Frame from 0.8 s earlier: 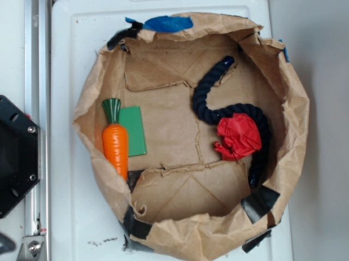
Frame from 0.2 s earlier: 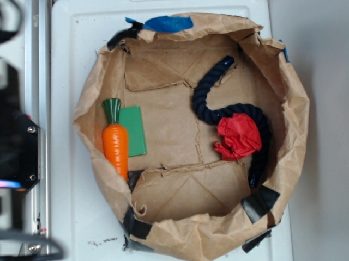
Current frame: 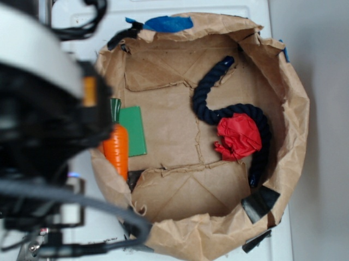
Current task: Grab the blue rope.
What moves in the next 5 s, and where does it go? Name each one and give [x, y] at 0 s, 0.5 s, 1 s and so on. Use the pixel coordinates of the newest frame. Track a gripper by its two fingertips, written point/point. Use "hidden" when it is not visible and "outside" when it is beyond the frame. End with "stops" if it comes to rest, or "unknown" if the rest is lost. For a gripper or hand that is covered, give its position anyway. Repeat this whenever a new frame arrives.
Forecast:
robot's right gripper: [71, 115]/[65, 205] [136, 108]/[126, 192] [150, 99]/[133, 179] [202, 93]/[156, 150] [236, 83]/[189, 123] [224, 107]/[182, 140] [227, 114]/[187, 143] [234, 102]/[194, 131] [230, 108]/[191, 136] [231, 124]/[195, 148] [229, 121]/[209, 133]

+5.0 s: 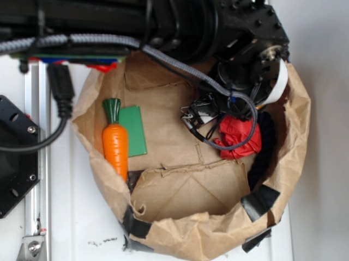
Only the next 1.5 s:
dark blue rope: [239, 116] [235, 113] [215, 98] [210, 84]
crumpled red paper: [239, 135] [233, 134] [203, 125] [201, 101]
robot's right gripper: [229, 121]/[209, 133] [225, 121]/[209, 131] [207, 116]/[189, 134] [195, 113]/[184, 142]

